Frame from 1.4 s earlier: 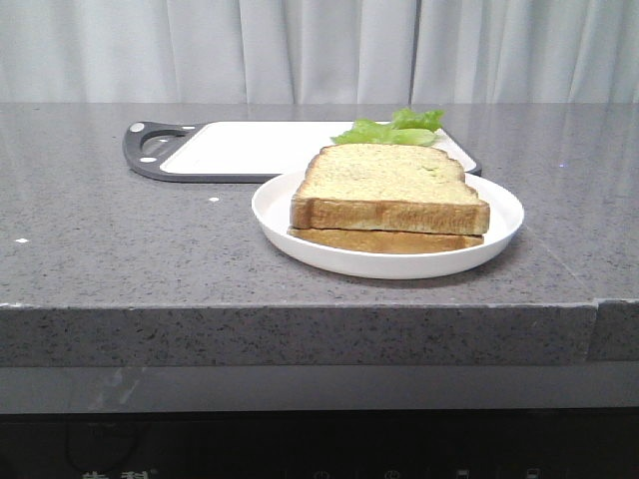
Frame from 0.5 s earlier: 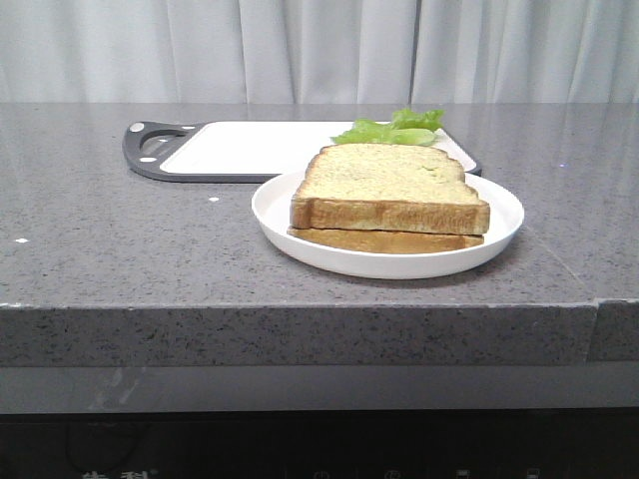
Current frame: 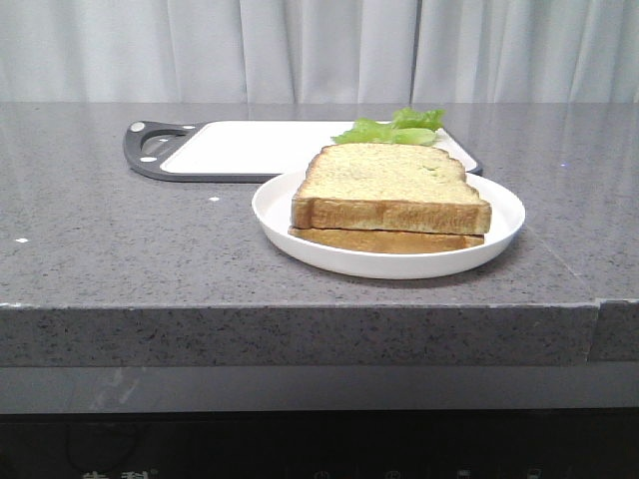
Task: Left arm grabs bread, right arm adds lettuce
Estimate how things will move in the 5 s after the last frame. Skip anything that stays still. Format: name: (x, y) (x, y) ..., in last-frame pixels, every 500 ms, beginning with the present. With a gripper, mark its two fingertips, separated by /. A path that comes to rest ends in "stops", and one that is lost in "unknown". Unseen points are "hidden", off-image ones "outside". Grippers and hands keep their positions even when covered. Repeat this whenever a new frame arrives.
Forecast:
top bread slice: (389, 188) (389, 188) (389, 188) (389, 188) (389, 188) (389, 188) (391, 187) (377, 175) (288, 140) (159, 96) (59, 64)
robot's left gripper: outside outside outside outside (170, 80)/(216, 50) (293, 144)/(337, 119) (312, 184)/(347, 164) (329, 174)/(333, 171) outside outside outside
robot's right gripper: outside outside outside outside outside outside outside outside outside outside (571, 25)/(630, 47)

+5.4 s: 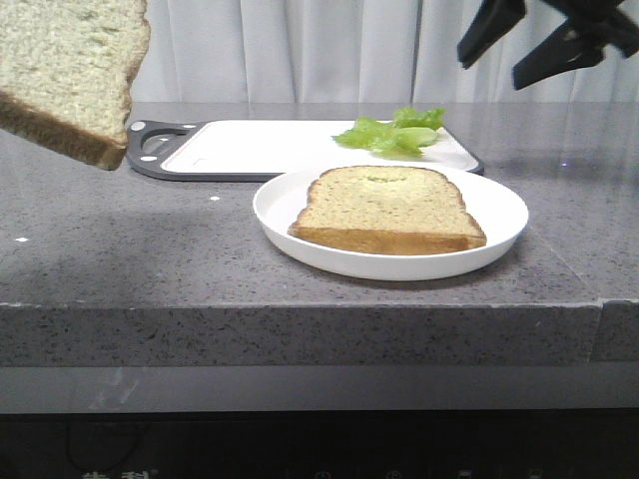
top bread slice: (56, 70) (56, 70) (56, 70) (55, 69) (55, 63) (54, 60) (53, 58) (53, 58) (53, 58) (83, 51) (315, 68)
green lettuce leaf: (392, 134) (392, 134) (389, 128) (403, 97) (422, 43) (402, 53) (386, 71) (390, 118) (394, 166) (392, 179) (390, 182)
robot's right gripper: (466, 56)/(509, 80) (418, 92)/(452, 116) (399, 109)/(420, 126) (408, 77)/(410, 79) outside outside outside (392, 74)/(393, 78) (399, 108)/(430, 157) (514, 55)/(564, 94) outside

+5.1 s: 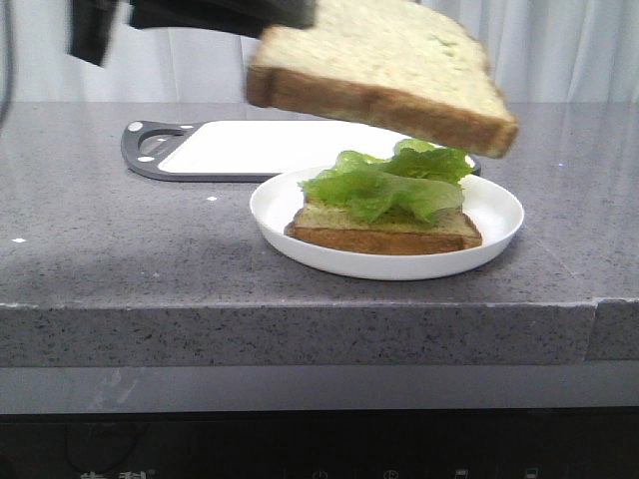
top bread slice: (379, 74) (391, 118) (400, 153) (400, 157) stops
green lettuce leaf: (389, 183) (389, 190) (390, 196) stops
robot's left gripper: (289, 19)/(292, 14) (335, 126)/(338, 123) (319, 139)/(339, 115) (222, 95)/(259, 61) outside outside stops

